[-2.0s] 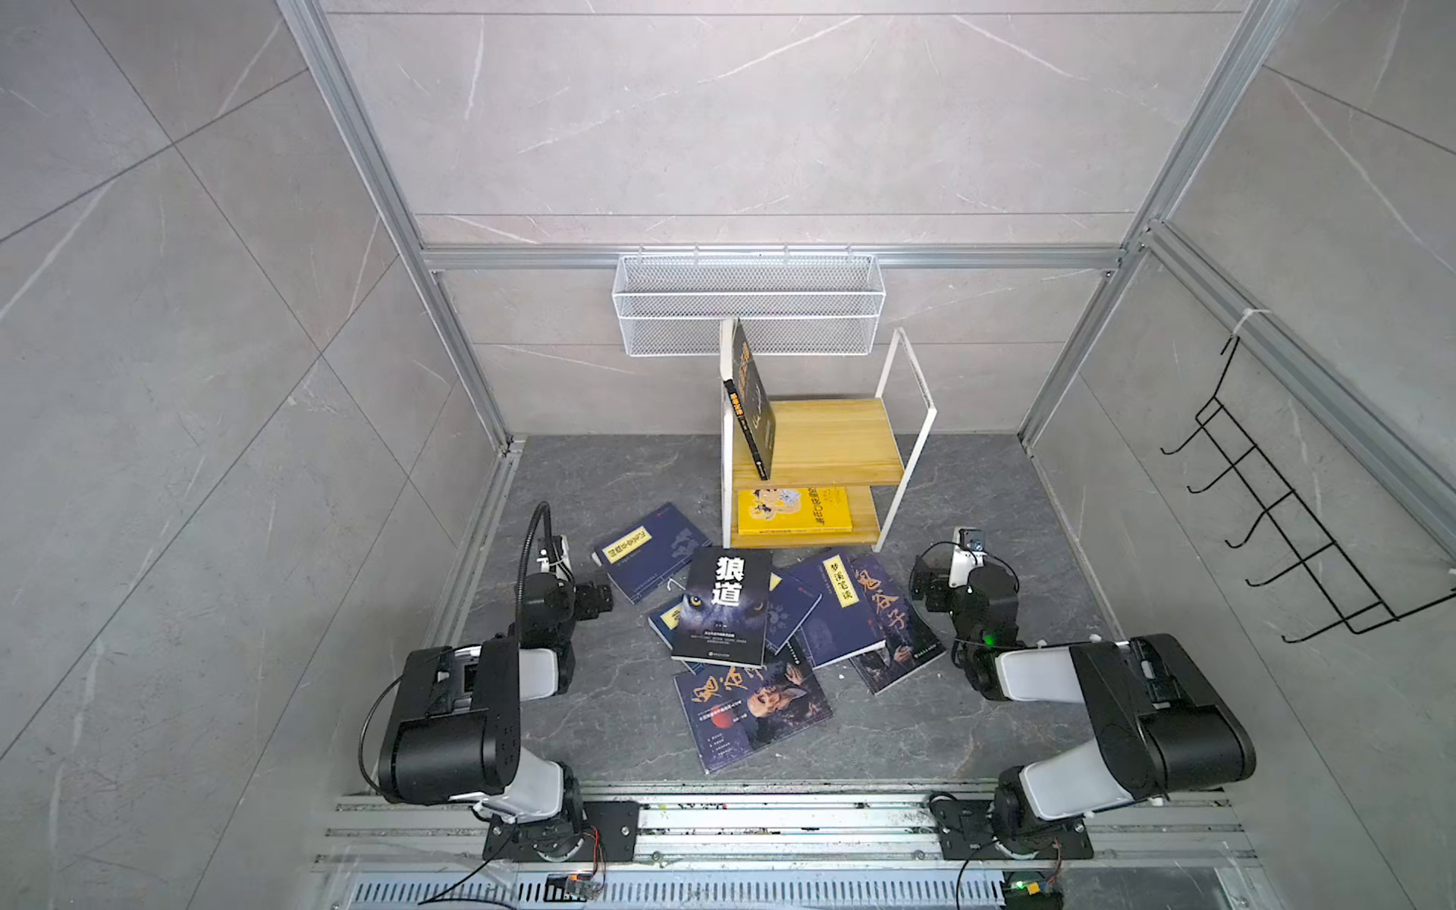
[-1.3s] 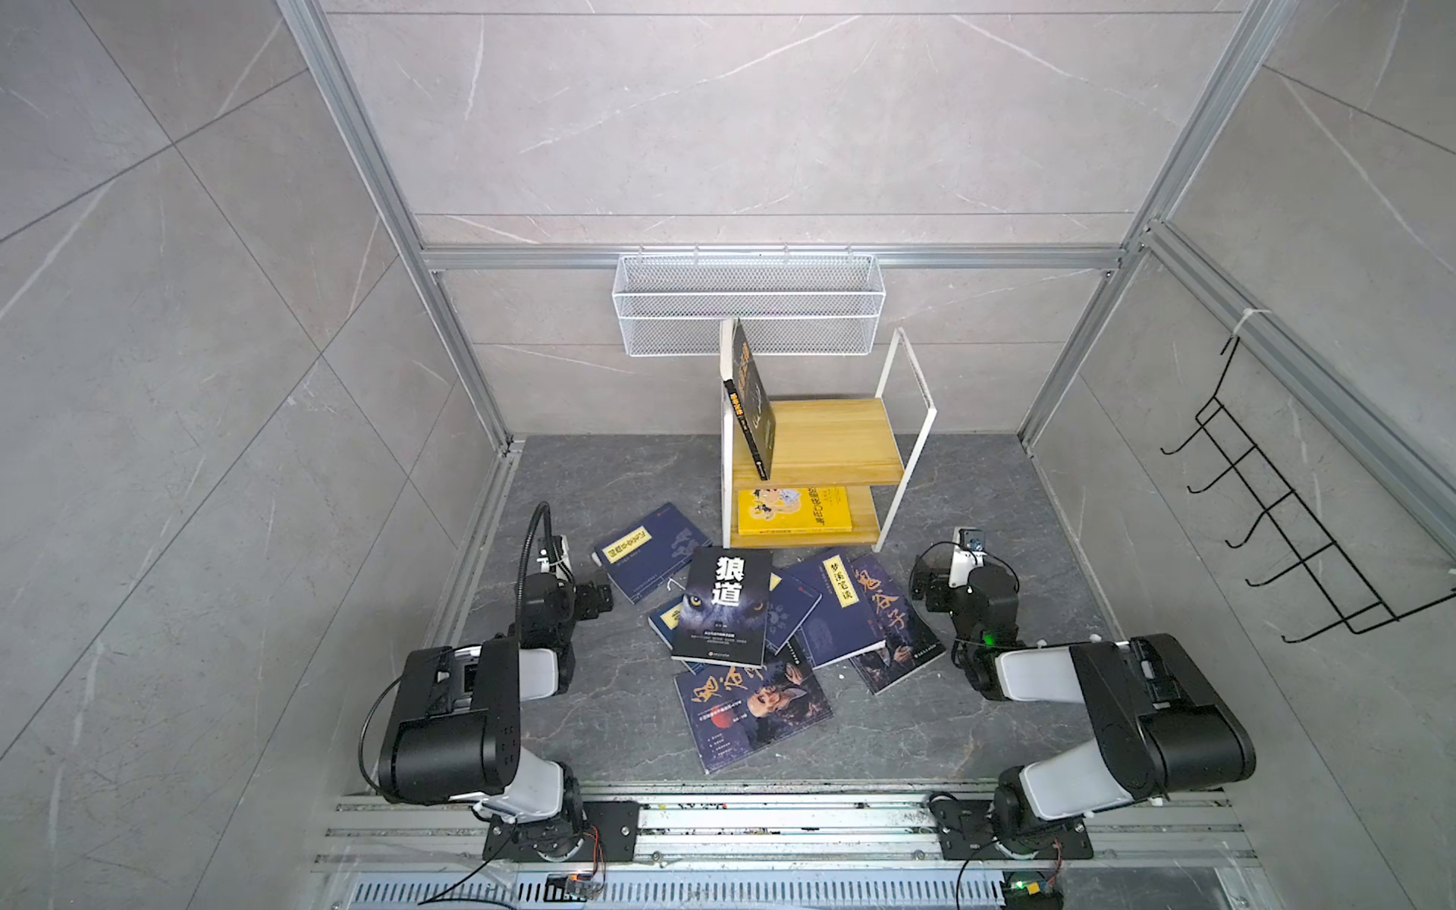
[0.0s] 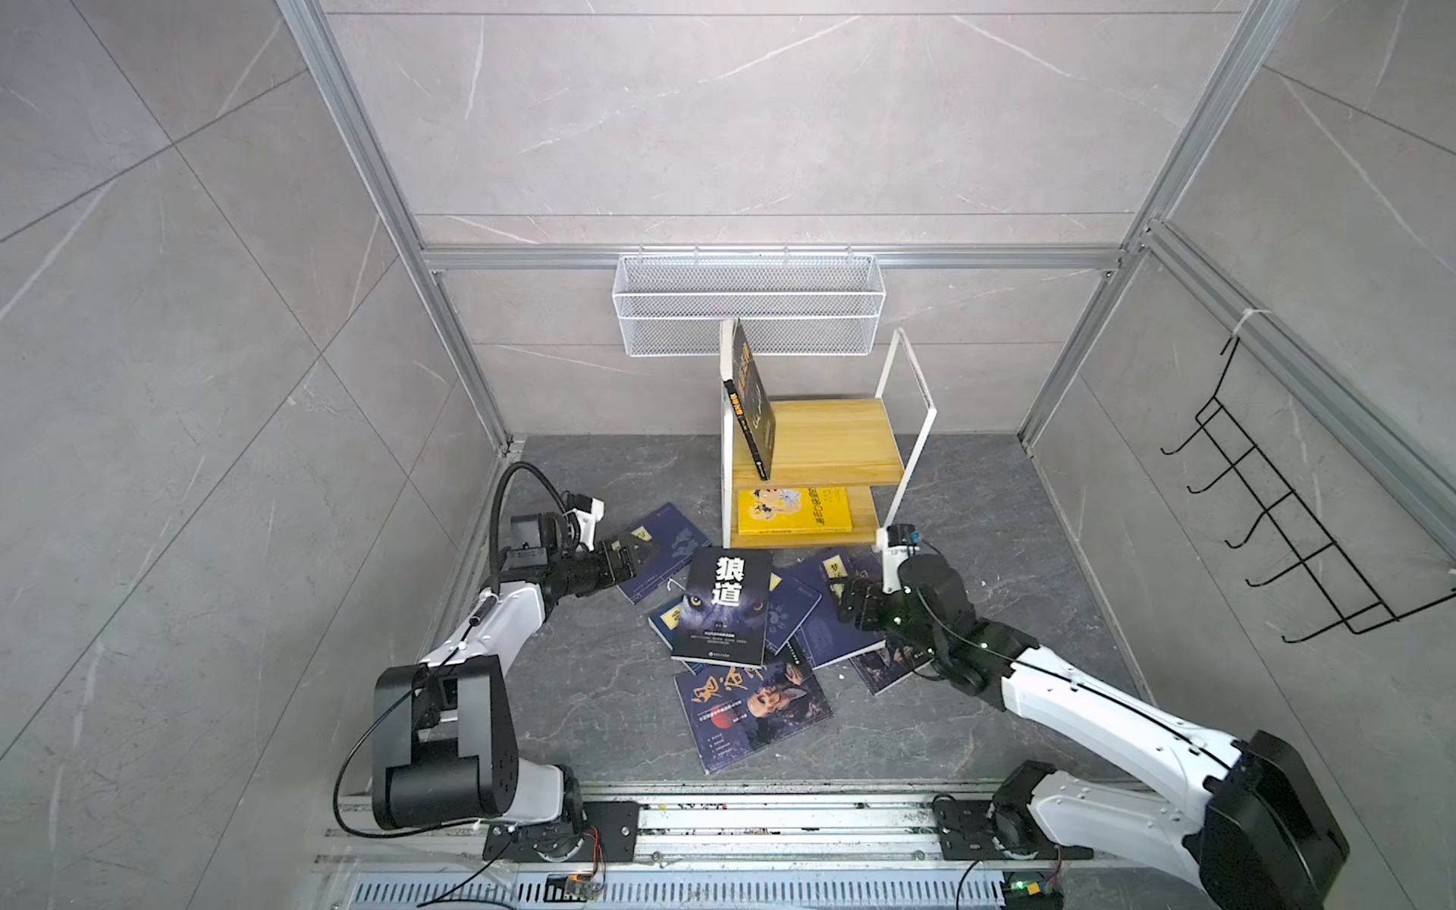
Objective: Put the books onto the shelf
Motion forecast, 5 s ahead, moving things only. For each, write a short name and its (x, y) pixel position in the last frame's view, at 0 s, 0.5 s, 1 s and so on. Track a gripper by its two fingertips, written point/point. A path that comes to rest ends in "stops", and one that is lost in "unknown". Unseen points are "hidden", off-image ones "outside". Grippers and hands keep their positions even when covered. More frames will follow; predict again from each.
black book with white title: (723, 605) (723, 605) (720, 605) (712, 605) (707, 606) (662, 579) (642, 561) (639, 550) (661, 559) (673, 569) (676, 573)
robot's left gripper: (626, 565)/(660, 550) (663, 578)/(687, 560) (689, 571)/(708, 552) (692, 583)/(706, 569) (693, 571)/(697, 568) (641, 554)/(645, 550) (609, 538)/(611, 533) (610, 533)/(612, 528) (605, 542)/(616, 516) (617, 536)/(626, 507) (632, 526)/(634, 521)
robot's right gripper: (827, 583)/(867, 583) (760, 592)/(782, 591) (750, 604)/(769, 605) (740, 602)/(754, 603) (735, 604)/(754, 604) (695, 630)/(730, 604) (642, 647)/(672, 596) (610, 607)/(634, 572) (647, 586)/(650, 581) (668, 609)/(670, 604) (670, 610)/(672, 605)

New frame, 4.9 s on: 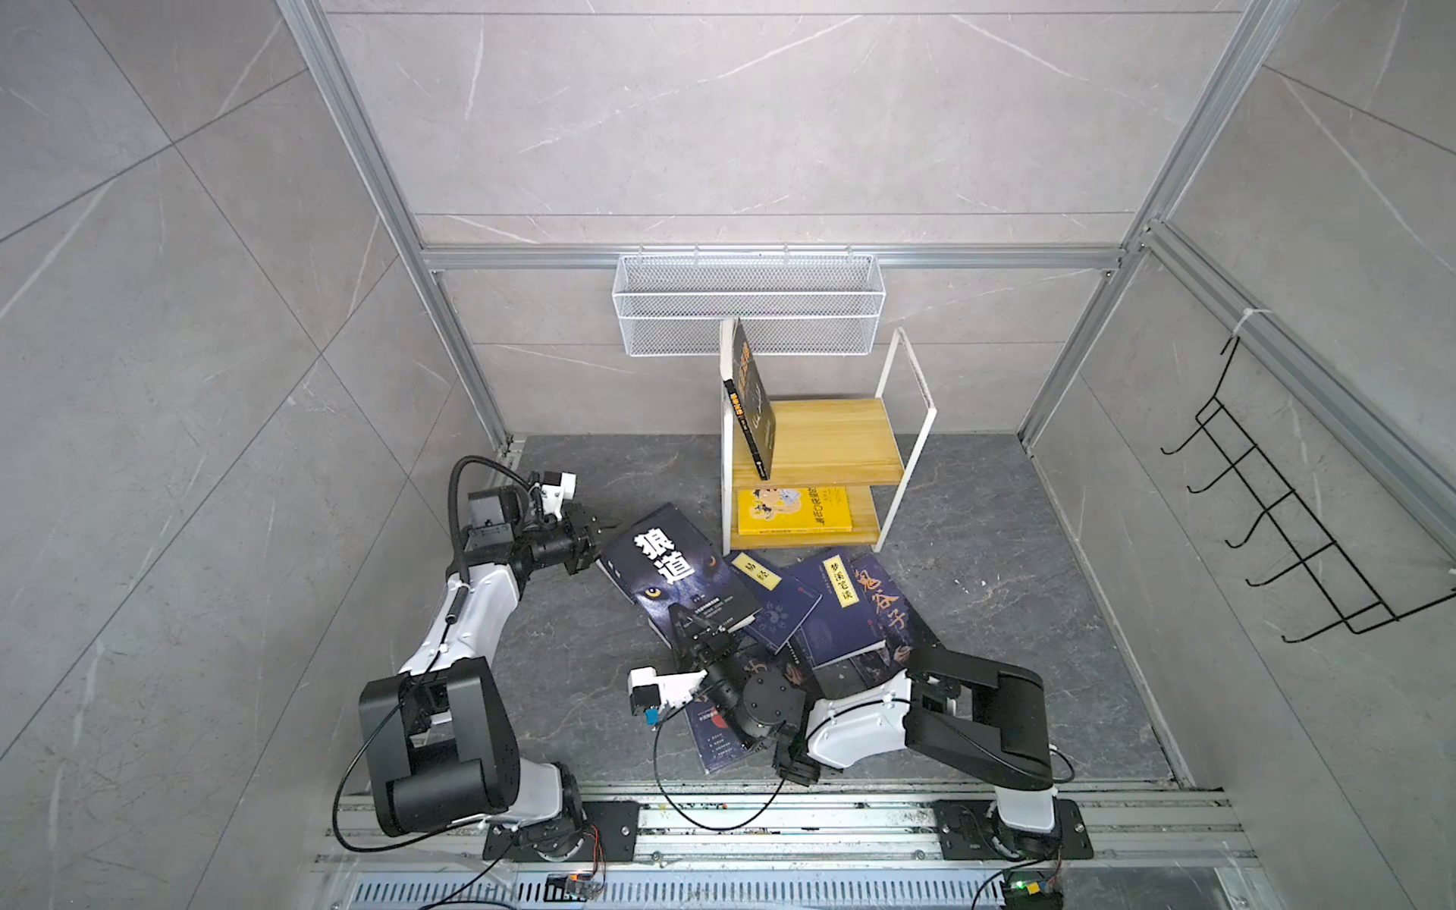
black book with white title: (676, 573) (676, 571) (678, 564) (660, 554) (645, 546) (649, 540) (677, 534) (659, 578) (679, 556) stops
robot's left gripper: (632, 526)/(634, 521) (628, 531)/(637, 513) (634, 529)/(637, 524) (611, 509)/(615, 504) (608, 520)/(612, 514) (592, 529)/(609, 505) (610, 540)/(621, 498) (626, 530)/(629, 488) (599, 513)/(606, 473) (621, 546)/(631, 504) (653, 540)/(657, 513)
robot's right gripper: (670, 610)/(672, 606) (669, 605)/(671, 600) (669, 596)/(671, 592) (631, 600)/(657, 561) (613, 568)/(643, 535) (649, 564)/(673, 538) (668, 546)/(698, 521) (659, 599)/(680, 565) (669, 577)/(691, 545) (678, 564)/(703, 534) (660, 584)/(681, 550)

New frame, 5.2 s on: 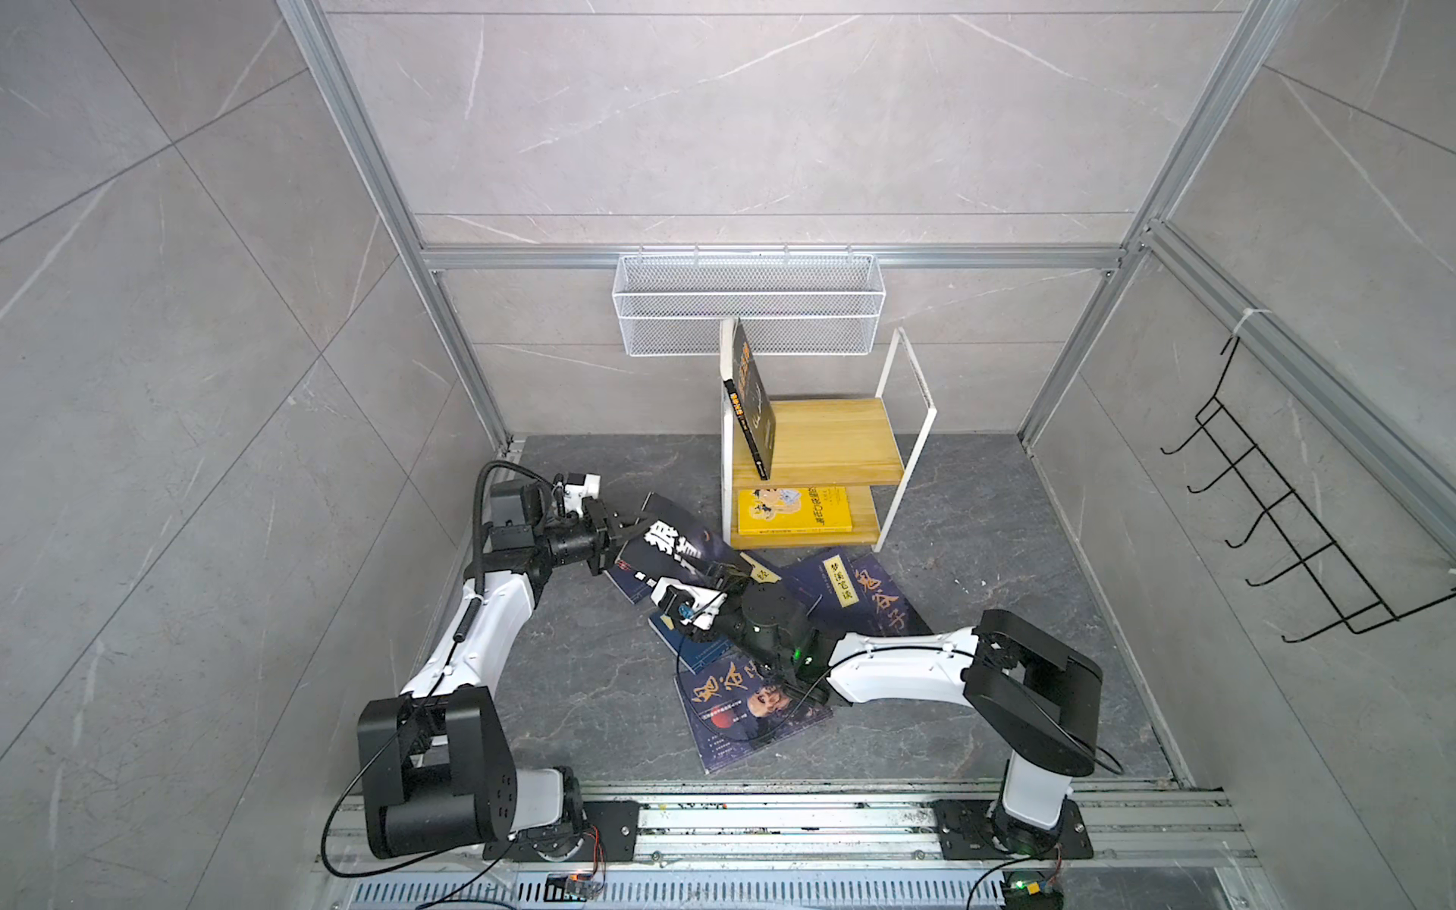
black book with white title: (673, 557) (664, 553) (648, 546) (653, 553) (709, 537) (794, 490) (850, 437) (809, 391) (783, 387) (772, 395) (767, 397)
robot's left gripper: (657, 526)/(658, 519) (638, 526)/(639, 519) (617, 521)/(617, 514) (609, 533)/(612, 502) (586, 546)/(607, 509) (580, 551)/(622, 536) (583, 584)/(628, 573) (594, 579)/(640, 576) stops
robot's right gripper: (661, 588)/(680, 554) (656, 584)/(677, 548) (636, 574)/(666, 544) (655, 566)/(659, 561) (719, 562)/(726, 557) (809, 514)/(818, 510) (863, 436)/(873, 436) (810, 386)/(819, 387) (790, 386)/(798, 386) (775, 388)/(799, 387) (777, 407)/(804, 405)

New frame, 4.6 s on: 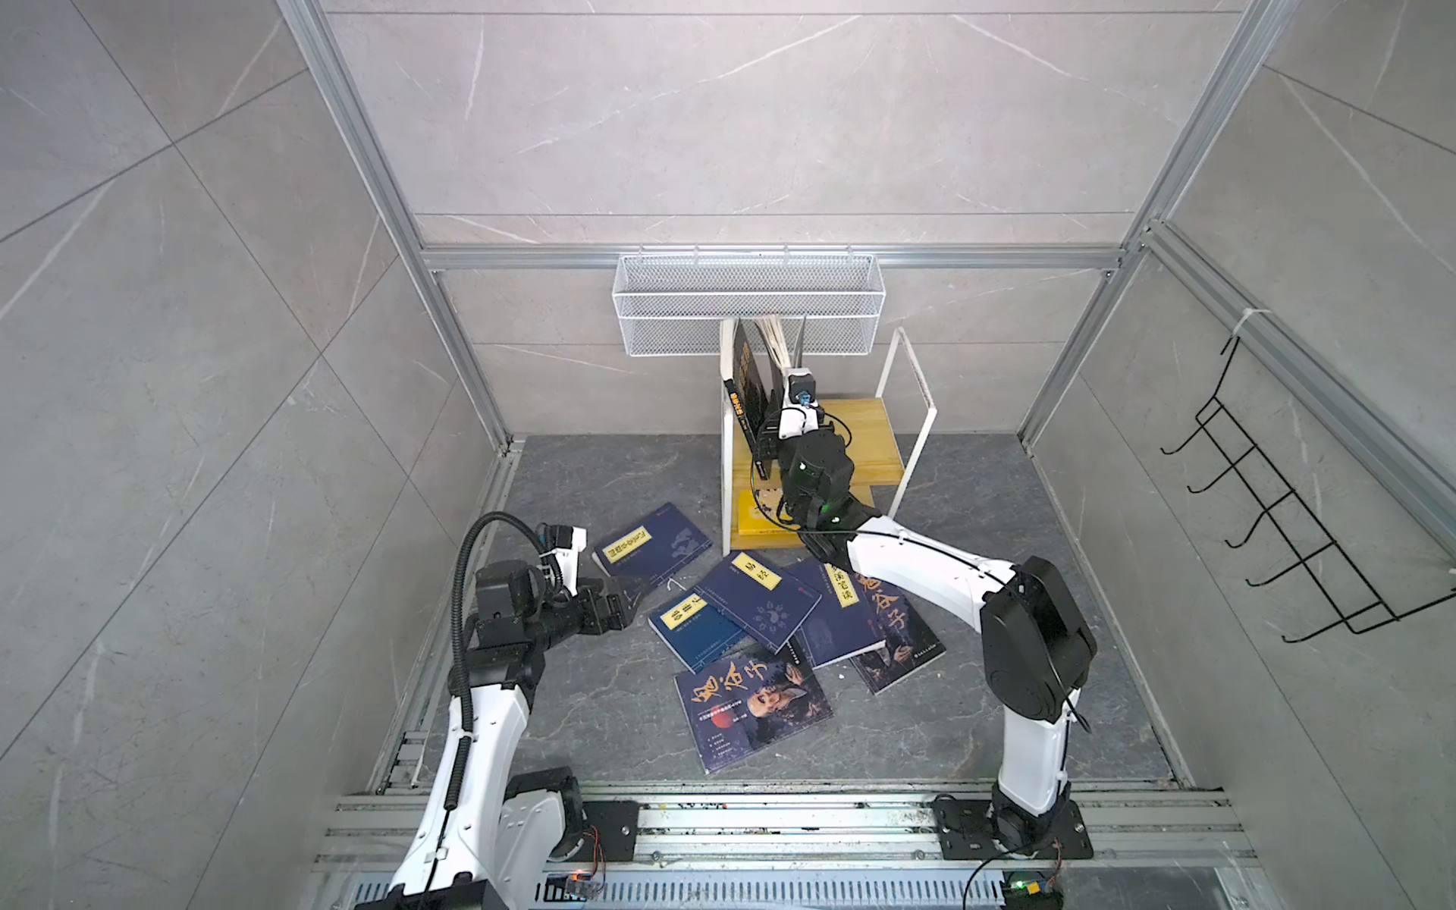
robot's right gripper: (773, 392)/(799, 391) (779, 411)/(806, 408) (782, 421)/(790, 420) (755, 433)/(779, 427) (752, 488)/(787, 475) (816, 458)/(817, 458) (800, 429)/(802, 428) (793, 422)/(794, 422) (782, 425)/(783, 425) (820, 443)/(827, 442) (818, 537)/(843, 534)

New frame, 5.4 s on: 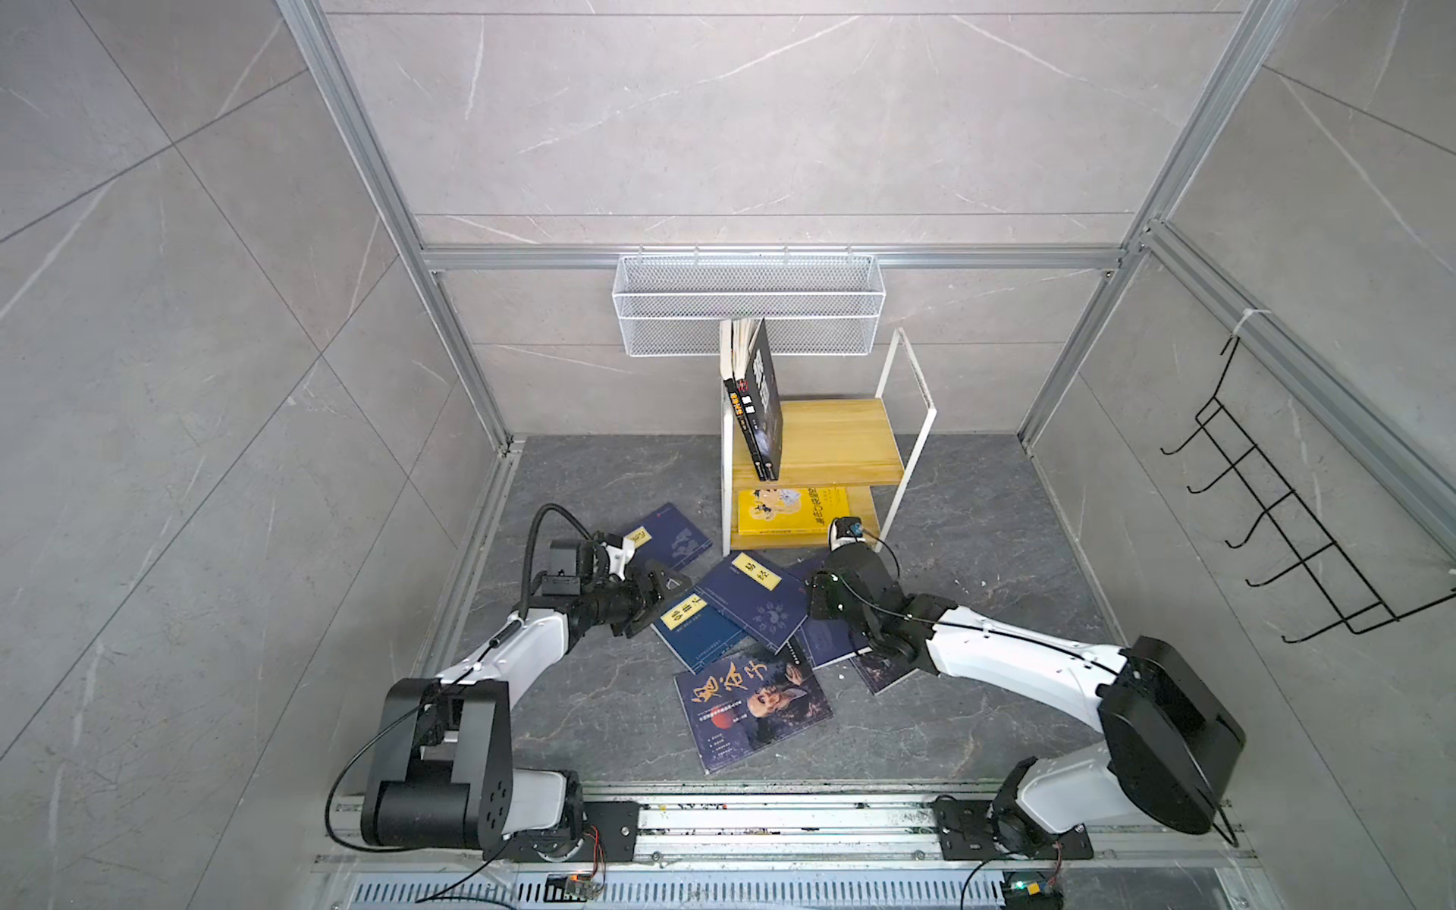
navy book with yellow label: (758, 598) (758, 598) (757, 598) (754, 596) (746, 598) (739, 598) (731, 599) stops
robot's left gripper: (666, 608)/(691, 582) (684, 605)/(702, 577) (695, 605)/(711, 577) (707, 597)/(715, 577) (713, 595)/(716, 588) (707, 590)/(709, 586) (702, 590)/(704, 586) (703, 592)/(705, 588) (693, 601)/(712, 572) (683, 589)/(700, 552) (691, 575)/(696, 564)
robot's right gripper: (805, 577)/(825, 578) (807, 581)/(821, 583) (804, 578)/(814, 580) (798, 580)/(807, 582) (782, 595)/(791, 596) (773, 595)/(801, 589) (699, 628)/(733, 594) (713, 638)/(732, 614) (739, 616)/(742, 612) (753, 607)/(756, 604) (742, 617)/(744, 613)

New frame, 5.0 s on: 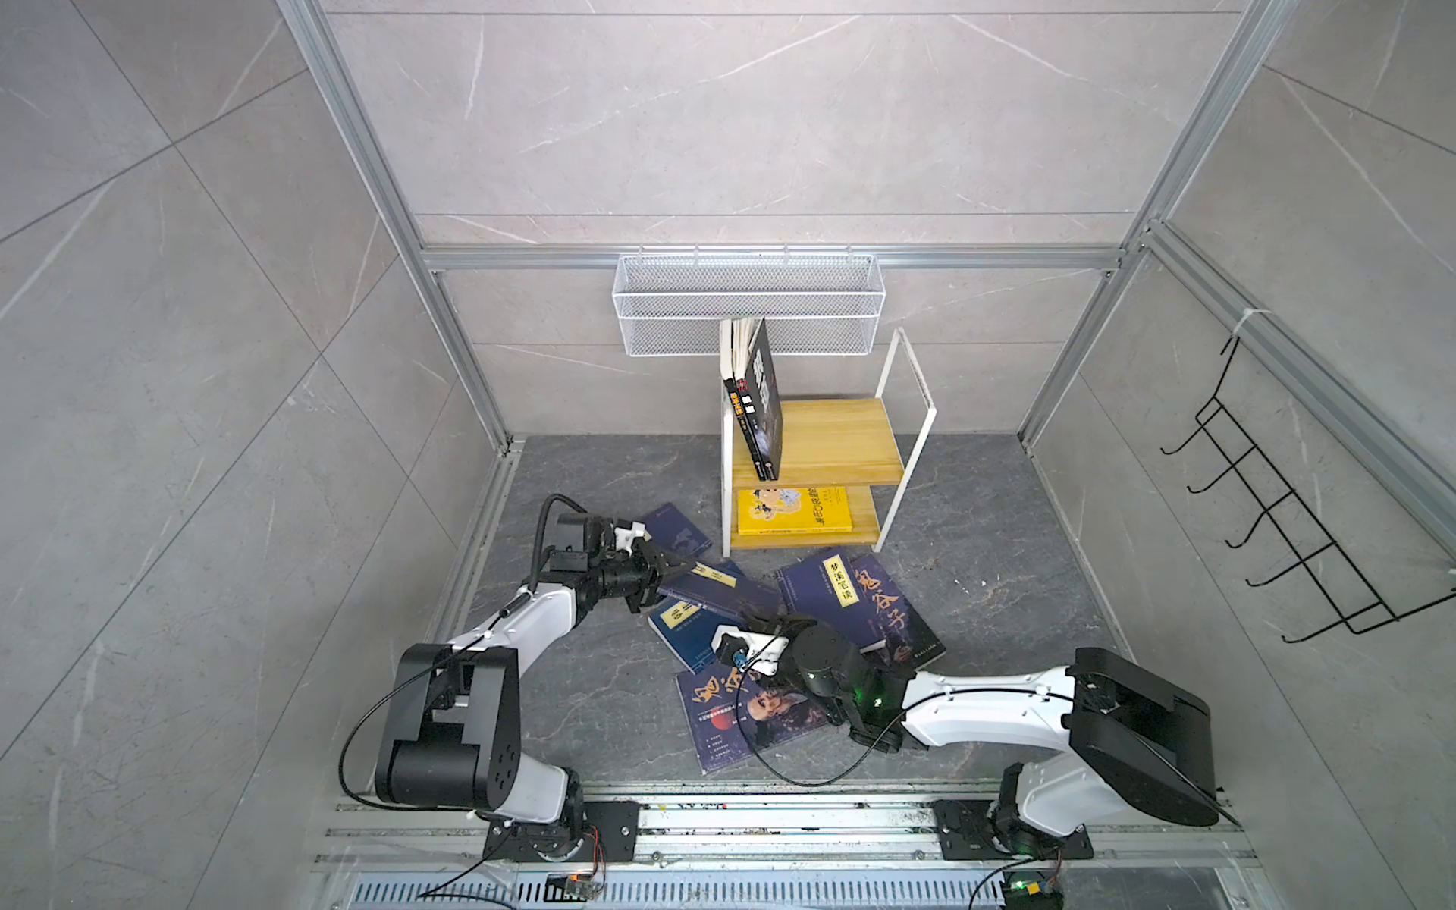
navy book with yellow label: (723, 591) (714, 589) (693, 572) (686, 565) (730, 579) (780, 557) (799, 525) (793, 515) stops
robot's left gripper: (691, 575)/(696, 564) (685, 566)/(687, 561) (661, 549)/(662, 544) (656, 544)/(657, 539) (622, 569)/(638, 544) (567, 568)/(603, 550) (554, 575)/(602, 559) (552, 573)/(601, 557) stops
robot's right gripper: (742, 617)/(744, 613) (725, 632)/(737, 602) (696, 610)/(712, 589) (692, 578)/(694, 575) (738, 597)/(739, 594) (790, 568)/(790, 564) (806, 536)/(806, 533) (798, 512)/(798, 508) (793, 539)/(793, 524) (791, 544)/(791, 528) (792, 521)/(793, 516)

